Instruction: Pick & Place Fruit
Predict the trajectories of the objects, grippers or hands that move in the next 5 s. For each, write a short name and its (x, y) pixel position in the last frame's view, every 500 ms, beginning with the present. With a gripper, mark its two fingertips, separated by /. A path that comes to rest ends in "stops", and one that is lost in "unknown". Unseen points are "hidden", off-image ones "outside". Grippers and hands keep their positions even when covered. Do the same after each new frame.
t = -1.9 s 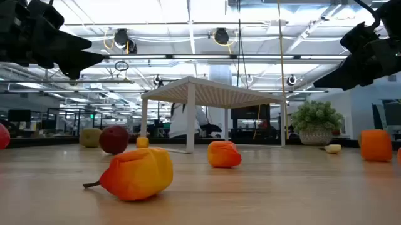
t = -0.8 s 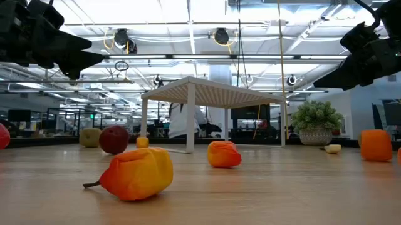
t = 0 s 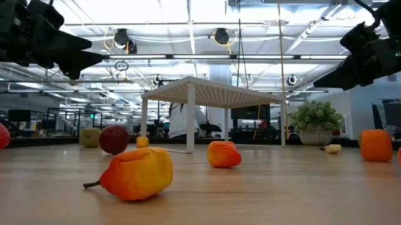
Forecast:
robot's right gripper: (316, 88)/(316, 89) (316, 88)/(316, 88) (316, 88)/(316, 88) (309, 64)/(309, 65) (307, 42)/(307, 43) (308, 27)/(308, 27) (323, 7)/(323, 7) (395, 31)/(394, 31) outside outside outside

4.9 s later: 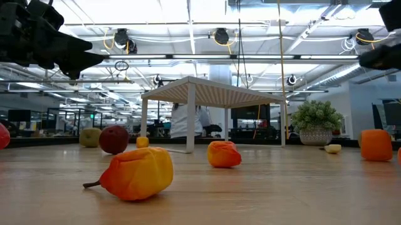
red collapsible colander: hidden hidden hidden hidden hidden hidden hidden (228, 1) (218, 9) (205, 18) (201, 15)
robot's left gripper: (104, 58)/(92, 46) (104, 58)/(92, 46) (104, 58)/(92, 46) (104, 57)/(92, 46) (104, 58)/(92, 42) (104, 47)/(93, 23) (104, 42)/(92, 18) (106, 46)/(97, 22) (108, 52)/(104, 32) (118, 23)/(119, 5) (154, 8)/outside
robot's right gripper: outside outside outside outside outside outside (234, 2)/(234, 2) (236, 14)/(236, 14) (235, 31)/(235, 31) (222, 36)/(222, 36) (224, 25)/(224, 25)

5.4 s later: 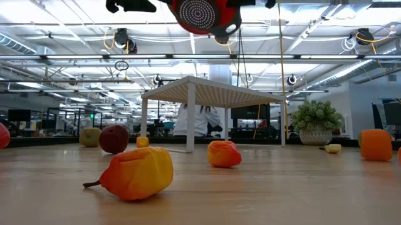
red collapsible colander: (202, 7) (200, 2) (196, 1) (195, 1) (195, 1) (194, 2) (194, 2) (195, 1) (195, 1) (200, 15) (204, 32)
robot's left gripper: (157, 9)/(172, 2) (156, 10)/outside (158, 11)/outside (158, 11)/outside (160, 9)/(171, 0) (166, 5)/(166, 4) (166, 6)/(166, 5) (166, 6)/(166, 6) (166, 8)/(166, 8) (175, 29)/(175, 29) (183, 46)/(183, 46)
robot's right gripper: (227, 10)/(227, 10) (225, 4)/(225, 4) (220, 3)/(220, 3) (220, 2)/(220, 2) (219, 2)/(219, 2) outside outside/(216, 1) outside outside outside outside

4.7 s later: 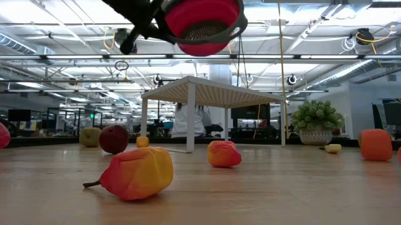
red collapsible colander: (202, 22) (206, 39) (186, 34) (185, 36) (190, 53) (189, 58) (195, 61) stops
robot's left gripper: (178, 40)/(178, 40) (180, 51)/(180, 51) (157, 38)/(157, 38) (154, 42)/(154, 42) (158, 55)/(158, 55) (158, 59)/(158, 59) (163, 65)/(163, 65) (165, 66)/(165, 66) (162, 67)/(166, 65) (154, 66)/(168, 61) (151, 55)/(165, 49)

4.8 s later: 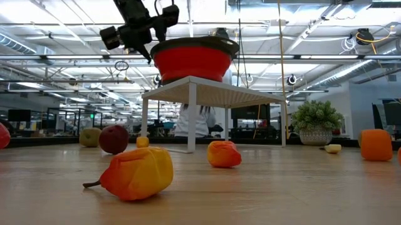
robot's left gripper: (153, 61)/(167, 55) (142, 42)/(154, 35) (98, 19)/(109, 14) (71, 16)/(82, 12) (71, 15)/(81, 11) (80, 22)/(90, 18) (82, 23)/(91, 19) (44, 41)/(79, 33) outside/(34, 49) outside/(3, 69) outside
robot's right gripper: outside outside outside outside (340, 4)/(340, 4) (348, 11)/(348, 11) (351, 21)/(351, 21) stops

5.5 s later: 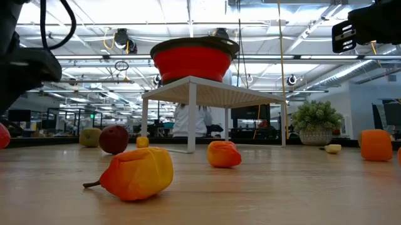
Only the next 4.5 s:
bright red toy fruit: (0, 136) (1, 136) (3, 137) (12, 126) hidden hidden hidden hidden hidden hidden
robot's left gripper: outside outside outside outside (35, 96)/(68, 88) (139, 15)/outside outside outside outside outside

